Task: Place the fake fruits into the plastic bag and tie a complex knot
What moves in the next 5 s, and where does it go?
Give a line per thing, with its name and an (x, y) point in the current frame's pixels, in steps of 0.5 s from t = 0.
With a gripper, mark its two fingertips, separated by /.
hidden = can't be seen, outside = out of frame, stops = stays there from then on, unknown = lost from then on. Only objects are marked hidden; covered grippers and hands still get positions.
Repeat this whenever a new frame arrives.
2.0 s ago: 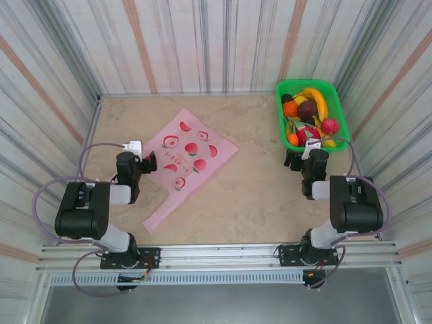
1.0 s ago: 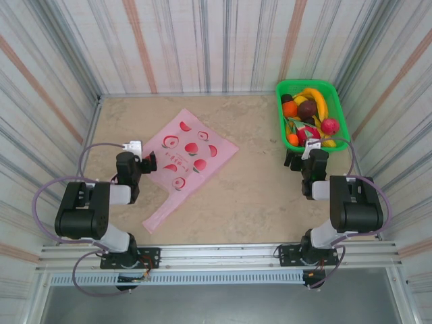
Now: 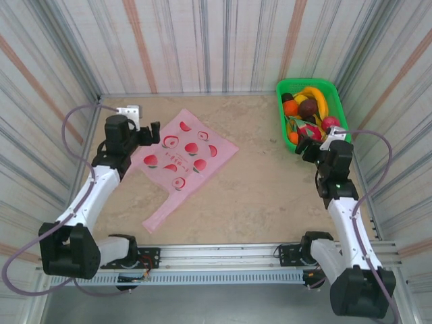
robot's left gripper: (134, 124)/(158, 124) (158, 140)/(171, 134) (162, 149)/(174, 141) (161, 163)/(173, 152) (166, 175)/(178, 162) (180, 175)/(193, 163) (201, 175)/(216, 164) (206, 162)/(222, 154) (189, 164)/(209, 172) (189, 171)/(207, 185) (195, 170)/(211, 182)
robot's right gripper: (300, 135)/(323, 142) (248, 162)/(267, 167) (210, 176)/(229, 180) (199, 170)/(217, 176) (200, 149)/(216, 157) (194, 139)/(209, 146) (189, 129)/(203, 136) (195, 125)/(209, 132) (218, 115)/(234, 122) (248, 142)/(269, 146) (272, 159)/(295, 164)

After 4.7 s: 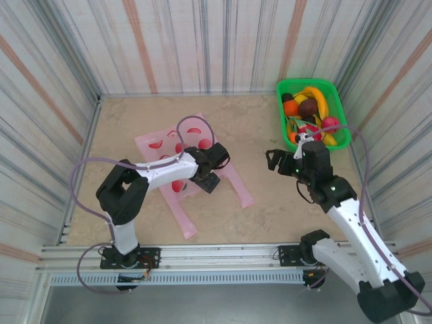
pink plastic bag: (188, 164) (187, 158) (187, 152) (188, 151) (193, 165) (195, 168) (199, 170) (202, 173) (203, 174) (202, 170) (200, 154)
robot's left gripper: (191, 172)/(209, 185) (199, 173)/(209, 180) (201, 166)/(201, 166) (191, 130)/(191, 130) (201, 139)/(201, 139) (204, 140)/(204, 140) (191, 136)/(207, 140) (208, 159)/(225, 163) (209, 160)/(226, 165) (210, 156)/(212, 157) (192, 130)/(192, 130)
robot's right gripper: (267, 153)/(290, 157) (273, 163)/(296, 168) (269, 170)/(290, 174) (245, 185)/(262, 180) (223, 158)/(240, 146) (220, 131)/(227, 126) (228, 130)/(228, 130) (228, 134)/(228, 134) (228, 134)/(228, 134) (229, 137)/(229, 137) (245, 134)/(249, 133)

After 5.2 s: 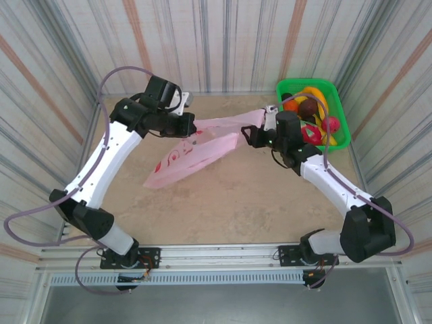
green fruit basket: (313, 115) (313, 115) (313, 115) (313, 115) (313, 115) (313, 115) (311, 119) (307, 124) (304, 131) (296, 145) (291, 154)
pink dragon fruit: (308, 133) (308, 133) (308, 133) (308, 133) (308, 133) (308, 133) (308, 137) (306, 145) (303, 153) (294, 168) (288, 177)
small orange tangerine: hidden (294, 138) hidden hidden hidden (294, 138) hidden hidden hidden hidden (272, 184)
robot's left gripper: (195, 131)/(195, 131) (204, 126)/(204, 126) (182, 117)/(182, 117) (184, 125)/(184, 125) (187, 121)/(187, 121) (191, 123)/(191, 123) (191, 122)/(191, 122) (191, 122)/(191, 122) (187, 120)/(187, 120) (184, 119)/(184, 119) (178, 123)/(178, 123)
robot's right gripper: (242, 130)/(252, 128) (231, 145)/(241, 147) (260, 149)/(264, 149) (242, 143)/(258, 140) (248, 151)/(267, 148) (286, 137)/(308, 142) (280, 134)/(301, 140) (268, 138)/(288, 141) (256, 164)/(277, 164) (248, 187)/(269, 188) (260, 161)/(283, 165)

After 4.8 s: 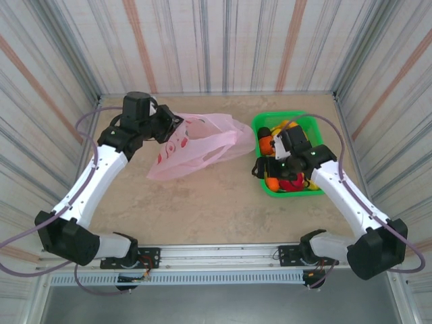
pink plastic bag: (200, 145) (199, 148) (198, 151) (198, 152) (197, 152) (197, 152) (198, 153) (197, 154) (196, 154) stops
round dark maroon fruit: hidden hidden (285, 146) (285, 146) (285, 146) (285, 145) (286, 139) (265, 150) (232, 148) (207, 141) (200, 144)
robot's left gripper: (182, 120)/(182, 120) (175, 126)/(175, 126) (176, 129)/(176, 129) (176, 129)/(176, 129) (176, 129)/(176, 129) (176, 129)/(176, 129) (177, 130)/(177, 130) (178, 130)/(178, 130) (179, 132)/(179, 132) (185, 132)/(185, 132) (185, 132)/(185, 132)
robot's right gripper: (253, 173)/(276, 174) (275, 146)/(297, 156) (280, 143)/(300, 157) (278, 138)/(296, 152) (278, 137)/(294, 148) (279, 138)/(293, 147) (285, 127)/(300, 136) (262, 142)/(278, 148) (225, 150)/(241, 153) (197, 139)/(213, 140) (193, 146)/(209, 146)

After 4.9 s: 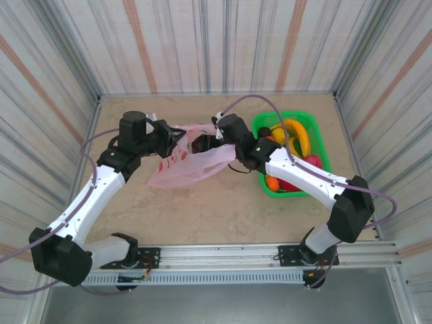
robot's right gripper: (193, 145)/(209, 145) (191, 146)/(211, 146) (191, 147)/(212, 146) (197, 150)/(220, 149) (218, 160)/(242, 160) (238, 169)/(262, 170) (270, 170)/(296, 173) (285, 171)/(311, 170) (286, 173)/(312, 170) (284, 176)/(308, 172) (281, 176)/(305, 172)

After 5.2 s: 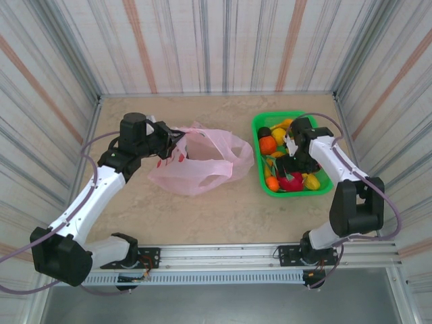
pink dragon fruit: (288, 177) (288, 177) (288, 178) (288, 177) (290, 173) (292, 161) (292, 158) (284, 161) (278, 165) (280, 165) (280, 176)
small orange tangerine: (272, 184) (272, 184) (272, 184) (272, 184) (273, 178) (273, 169) (288, 172) (291, 175) (292, 178) (293, 179) (296, 188)
robot's right gripper: (280, 176)/(303, 171) (277, 178)/(300, 174) (276, 178)/(298, 172) (276, 178)/(298, 173) (278, 170)/(300, 168) (282, 157)/(304, 158) (283, 152)/(305, 156) (274, 151)/(293, 158) (270, 157)/(290, 163) (269, 161)/(291, 167) (268, 169)/(289, 178)

